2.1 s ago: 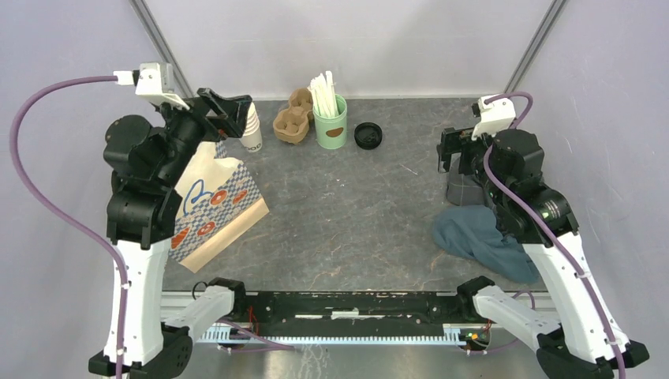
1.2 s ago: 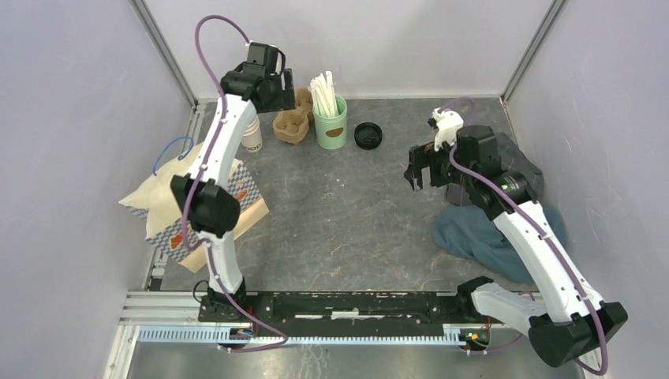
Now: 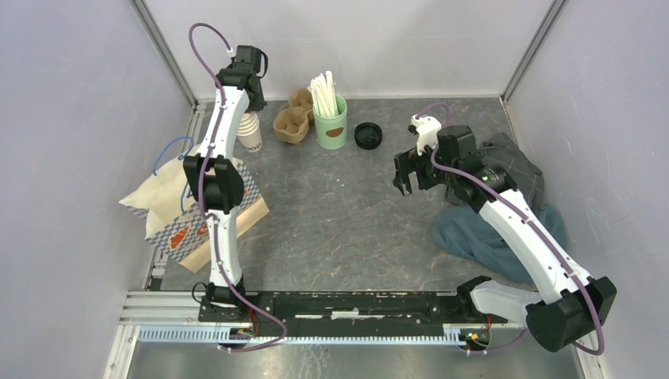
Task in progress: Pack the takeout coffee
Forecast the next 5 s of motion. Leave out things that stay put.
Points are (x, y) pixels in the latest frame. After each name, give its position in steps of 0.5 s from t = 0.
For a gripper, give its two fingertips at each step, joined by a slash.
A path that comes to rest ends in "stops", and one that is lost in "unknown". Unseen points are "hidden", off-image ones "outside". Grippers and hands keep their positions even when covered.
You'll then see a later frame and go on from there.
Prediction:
white paper cup: (247, 121) (246, 121) (250, 121) (252, 116) (250, 108) hidden hidden hidden hidden (361, 221) (361, 221)
robot's left gripper: (250, 111)/(253, 110) (251, 110)/(251, 110) (258, 110)/(258, 110) (261, 104)/(261, 104) (253, 88)/(253, 88) (322, 131)/(322, 131) (361, 211)/(361, 211) (372, 224)/(372, 224) (367, 211)/(386, 226) (331, 173)/(359, 186) (317, 174)/(344, 186)
robot's right gripper: (394, 181)/(420, 168) (393, 182)/(419, 168) (393, 181)/(419, 168) (392, 182)/(418, 168) (390, 182)/(416, 168) (397, 178)/(425, 166) (425, 175)/(458, 169) (421, 185)/(451, 180) (400, 180)/(422, 178) (378, 136)/(398, 139) (376, 132)/(390, 136)

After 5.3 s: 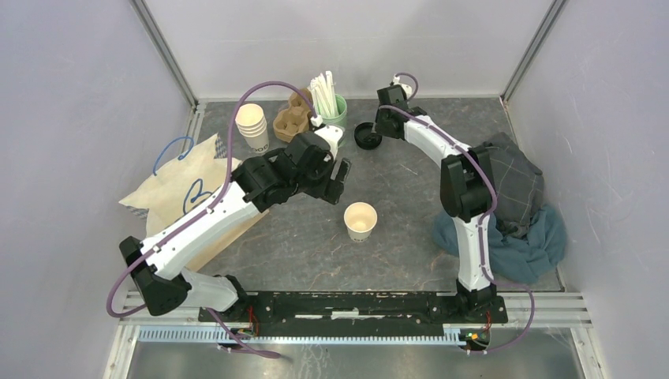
black plastic lid: (368, 135) (368, 135) (368, 135) (368, 135) (367, 134) (367, 133) (368, 131) (364, 140) (358, 152) (352, 156) (349, 157)
robot's left gripper: (315, 177)/(341, 189) (312, 175)/(338, 186) (310, 174)/(336, 185) (309, 174)/(336, 185) (310, 174)/(336, 185) (309, 174)/(335, 184) (308, 173)/(335, 183) (318, 157)/(342, 156) (329, 155)/(345, 149) (331, 154)/(340, 151) (334, 153)/(334, 153)
robot's right gripper: (378, 130)/(388, 132) (379, 129)/(385, 130) (381, 133)/(384, 133) (381, 129)/(383, 129) (382, 131)/(382, 131) (381, 129)/(381, 129) (385, 126)/(385, 126) (386, 133)/(386, 133) (373, 144)/(373, 144) (365, 150)/(365, 150) (365, 150)/(365, 150)

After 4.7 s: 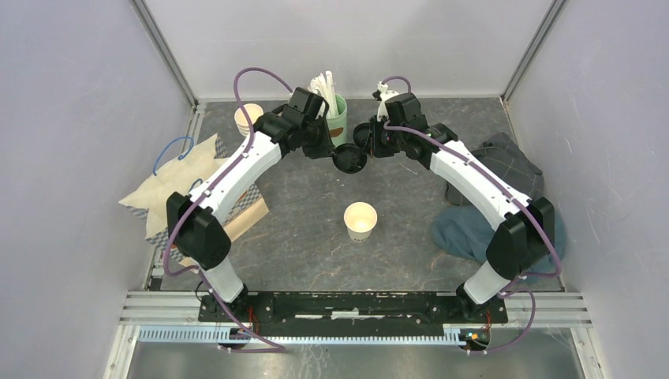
black plastic lid: (349, 158) (348, 151) (344, 125) (338, 113) (337, 114) (337, 116) (340, 119) (358, 146) (364, 202) (361, 215) (362, 216)
robot's left gripper: (334, 153)/(335, 153) (334, 153)/(334, 153) (340, 134)/(340, 134) (338, 125)/(338, 125) (338, 129)/(338, 129) (338, 129)/(338, 129) (338, 131)/(338, 131) (320, 168)/(325, 157) (300, 182)/(311, 174) stops
robot's right gripper: (365, 150)/(365, 150) (359, 145)/(377, 142) (369, 140)/(387, 124) (341, 135)/(352, 129) (337, 120)/(347, 113) (335, 119)/(346, 113) (334, 118)/(345, 113) (352, 146)/(371, 139) (349, 204)/(371, 189) (346, 217)/(367, 200) (348, 218)/(369, 201)

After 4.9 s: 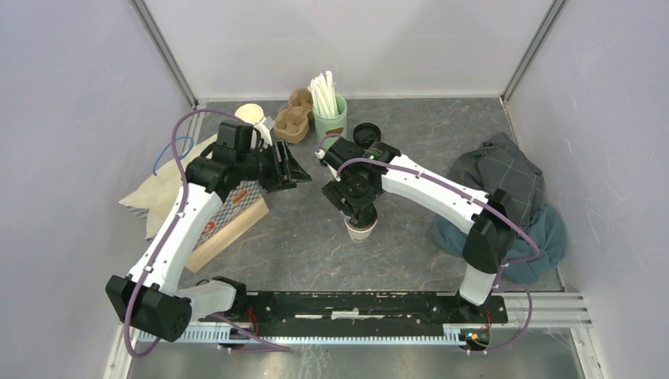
robot's left gripper: (297, 184)/(310, 178) (297, 184)/(310, 178) (297, 184)/(310, 178) (298, 185)/(311, 179) (298, 185)/(311, 179) (314, 195)/(332, 188) (340, 222)/(356, 216) (343, 223)/(355, 218) (346, 219)/(356, 214) stops
robot's right gripper: (348, 218)/(369, 201) (350, 222)/(371, 203) (350, 223)/(371, 204) (349, 224)/(371, 204) (347, 224)/(370, 204) (365, 203)/(388, 191) (370, 219)/(385, 213) (365, 212)/(376, 207) (365, 209)/(373, 207) (366, 209)/(372, 207) (369, 214)/(378, 213)

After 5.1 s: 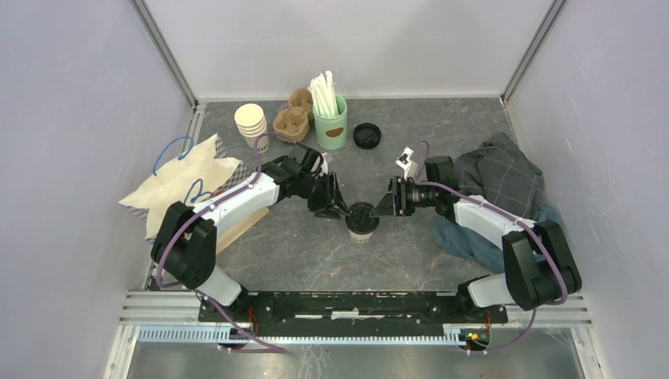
robot's left gripper: (341, 217)/(349, 214) (345, 217)/(351, 215) (339, 211)/(354, 207) (351, 209)/(357, 207) (344, 200)/(362, 198) (337, 211)/(351, 208) (342, 216)/(350, 214) (338, 213)/(350, 210) (344, 213)/(352, 210) (337, 215)/(354, 212) (344, 228)/(354, 226)
robot's right gripper: (370, 214)/(378, 214) (374, 219)/(378, 220) (373, 207)/(380, 207) (379, 219)/(381, 219) (374, 226)/(382, 230) (373, 217)/(382, 218) (373, 217)/(378, 218) (372, 212)/(379, 213) (373, 214)/(377, 215) (373, 216)/(380, 218) (374, 220)/(378, 221)

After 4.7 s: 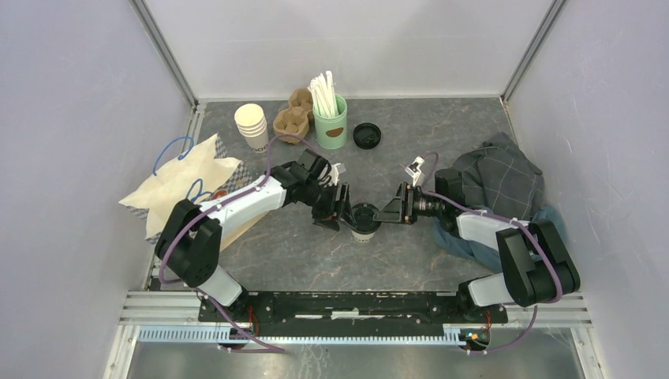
white paper cup: (364, 224) (364, 224) (364, 221) (364, 221) (364, 221) (362, 220) (357, 218) stops
black plastic lid: (364, 219) (364, 219) (364, 215) (364, 215) (364, 216) (362, 215) (357, 211) stops
robot's left gripper: (340, 228)/(355, 226) (345, 229)/(354, 227) (343, 214)/(356, 212) (346, 216)/(353, 215) (339, 215)/(355, 213) (346, 212)/(356, 211) (338, 205)/(358, 204) (327, 207)/(342, 205) (331, 209)/(345, 207) (335, 212)/(343, 210) (329, 206)/(343, 204)
robot's right gripper: (374, 218)/(380, 220) (374, 219)/(377, 220) (372, 209)/(378, 210) (374, 214)/(376, 215) (373, 212)/(381, 214) (374, 221)/(378, 223) (371, 220)/(379, 224) (365, 217)/(373, 219) (365, 219)/(371, 221) (367, 219)/(371, 221) (365, 206)/(375, 207)

